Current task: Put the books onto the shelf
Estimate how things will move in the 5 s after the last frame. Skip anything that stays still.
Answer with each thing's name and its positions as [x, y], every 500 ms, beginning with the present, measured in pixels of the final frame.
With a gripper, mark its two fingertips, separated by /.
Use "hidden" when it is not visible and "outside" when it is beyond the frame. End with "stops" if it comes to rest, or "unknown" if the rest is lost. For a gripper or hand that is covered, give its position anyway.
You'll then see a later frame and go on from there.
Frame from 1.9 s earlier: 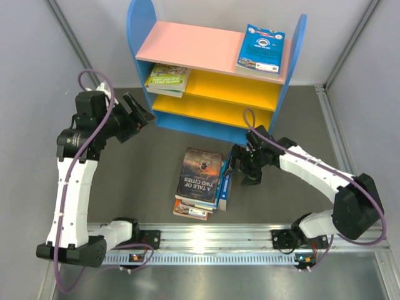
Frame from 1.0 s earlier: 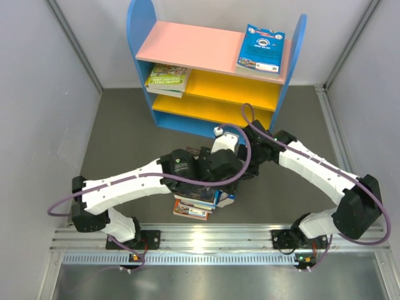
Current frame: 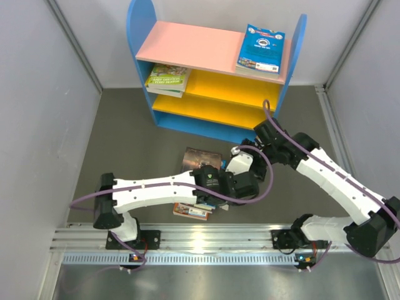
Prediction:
dark blue Storey Treehouse book: [229, 184] [222, 134] [201, 76] [179, 29] [170, 43] [167, 44] stops
A Tale of Two Cities book: [199, 176] [199, 176] [199, 176] [199, 176] [199, 176] [199, 176] [199, 176] [199, 176] [200, 175] [201, 172] [202, 167]
robot's left gripper: [227, 191]/[232, 194] [205, 164]/[211, 166] [213, 89]/[218, 89] [173, 43]/[176, 39] [155, 56]/[163, 38] [113, 72]/[126, 53] [129, 129]/[148, 115] [166, 171]/[183, 162] [178, 183]/[193, 174] [191, 180]/[193, 179] [185, 166]/[188, 164]
robot's right gripper: [228, 172]/[240, 180] [267, 111]/[285, 127] [273, 124]/[292, 139] [276, 136]/[295, 151] [272, 140]/[290, 155] [268, 142]/[287, 157] [245, 160]/[260, 172] [214, 170]/[228, 179] [212, 171]/[225, 180] [210, 177]/[223, 184] [209, 169]/[225, 178]

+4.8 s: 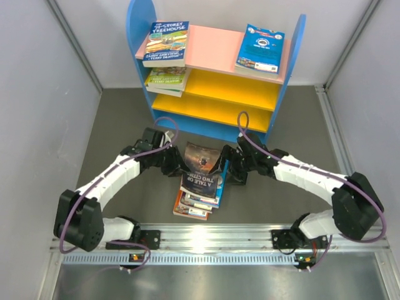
A Tale of Two Cities book: [202, 171] [203, 159] [204, 148] [216, 133] [244, 110] [252, 102] [253, 98] [254, 94] stops
robot's left gripper: [187, 174]/[190, 172] [185, 151]/[187, 149] [190, 158]/[191, 155] [201, 139]/[202, 136] [229, 114]/[231, 111] [236, 111]/[247, 96] [215, 114]/[229, 103] [229, 134]/[243, 129] [220, 141]/[236, 137] [187, 167]/[204, 164] [183, 170]/[201, 168]
robot's right gripper: [210, 174]/[224, 182] [209, 162]/[225, 172] [218, 164]/[222, 167] [235, 142]/[236, 144] [260, 123]/[261, 124] [269, 118]/[270, 120] [270, 110]/[271, 112] [269, 102]/[270, 104] [272, 101]/[281, 122] [249, 134]/[262, 145] [218, 169]/[232, 179]

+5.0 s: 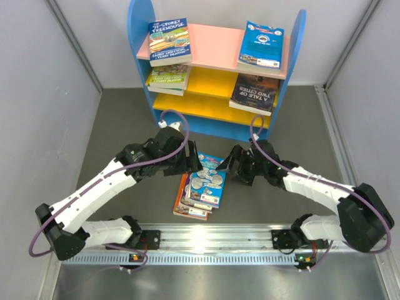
light blue book with speech bubbles: [208, 180] [203, 179] [200, 178] [199, 178] [199, 178] [200, 179] [200, 178] [200, 178] [199, 177] [191, 171] [190, 148]
robot's left gripper: [182, 171]/[201, 168] [175, 174]/[194, 170] [176, 173]/[196, 169] [172, 175]/[194, 173] [177, 178]/[197, 175] [178, 184]/[197, 180] [180, 185]/[198, 179] [174, 188]/[190, 180] [183, 176]/[189, 173] [175, 166]/[177, 164] [176, 145]/[178, 143]
robot's right gripper: [217, 169]/[231, 179] [215, 177]/[219, 180] [216, 153]/[218, 155] [210, 160]/[227, 166] [202, 154]/[219, 159] [201, 155]/[213, 159] [203, 158]/[203, 158] [197, 165]/[203, 166] [211, 175]/[222, 176] [217, 177]/[234, 178] [209, 159]/[225, 162]

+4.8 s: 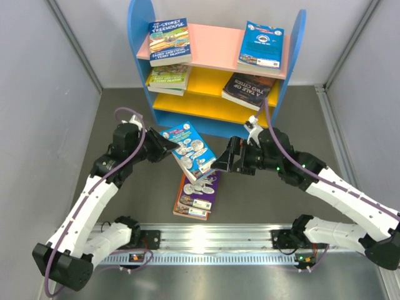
light blue book with speech bubbles: [189, 151] [190, 143] [193, 137] [199, 133] [217, 85] [251, 40] [260, 38] [267, 38] [263, 46] stops
robot's left gripper: [175, 148]/[178, 146] [176, 140]/[178, 137] [178, 135]/[179, 131] [184, 130]/[185, 127] [180, 129]/[186, 115] [169, 156]/[175, 144] [167, 162]/[175, 150] [170, 161]/[178, 149] [176, 157]/[185, 145] [176, 157]/[184, 144] [175, 153]/[184, 139]
robot's right gripper: [212, 166]/[228, 169] [208, 152]/[225, 155] [211, 150]/[228, 153] [206, 146]/[209, 147] [222, 103]/[224, 105] [253, 52]/[255, 56] [258, 35]/[259, 40] [272, 23]/[276, 48] [259, 54]/[264, 77] [288, 64]/[290, 77] [250, 79]/[250, 79]

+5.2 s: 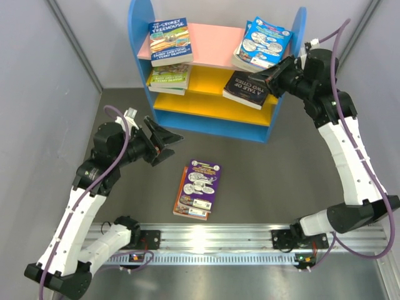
A Tale of Two Cities book: [251, 86] [251, 86] [251, 86] [251, 86] [253, 85] [257, 85] stops
light blue book with speech bubbles: [263, 46] [270, 41] stops
purple book: [200, 186] [200, 186] [200, 186] [200, 186] [200, 186] [200, 186] [200, 186] [200, 186] [200, 186] [202, 184] [207, 178]
robot's left gripper: [174, 151]/[183, 137] [171, 151]/[180, 137] [175, 148]/[185, 134] [174, 146]/[183, 133] [170, 155]/[181, 142] [172, 156]/[182, 143] [174, 154]/[185, 141] [171, 164]/[184, 153] [173, 186]/[189, 176] [185, 192]/[201, 184] [188, 191]/[203, 184]
robot's right gripper: [250, 77]/[250, 77] [272, 71]/[272, 71] [234, 105]/[234, 105] [203, 104]/[203, 104] [211, 91]/[211, 91] [227, 88]/[227, 88] [230, 94]/[230, 94] [197, 124]/[217, 121] [213, 182]/[228, 185] [208, 187]/[217, 191] [215, 187]/[216, 188]

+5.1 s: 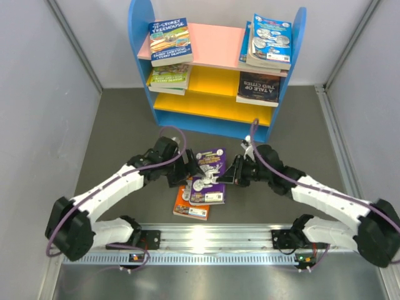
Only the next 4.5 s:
purple book: [208, 177] [211, 152] [214, 139] [217, 125] [219, 125] [218, 121] [209, 104] [204, 104] [198, 97] [199, 103]
robot's left gripper: [187, 183]/[204, 175] [193, 159]/[204, 148] [191, 159]/[195, 146] [191, 153]/[191, 139] [177, 140]/[168, 128] [190, 123]/[190, 109] [191, 129]/[199, 114] [190, 126]/[195, 109] [190, 138]/[195, 117] [174, 134]/[178, 119]
robot's right gripper: [218, 181]/[220, 181] [221, 153]/[222, 154] [227, 130]/[227, 132] [230, 130]/[230, 132] [233, 131]/[232, 133] [229, 128]/[229, 130] [208, 111]/[209, 114] [205, 108]/[207, 110] [204, 101]/[205, 103] [204, 111]/[204, 114]

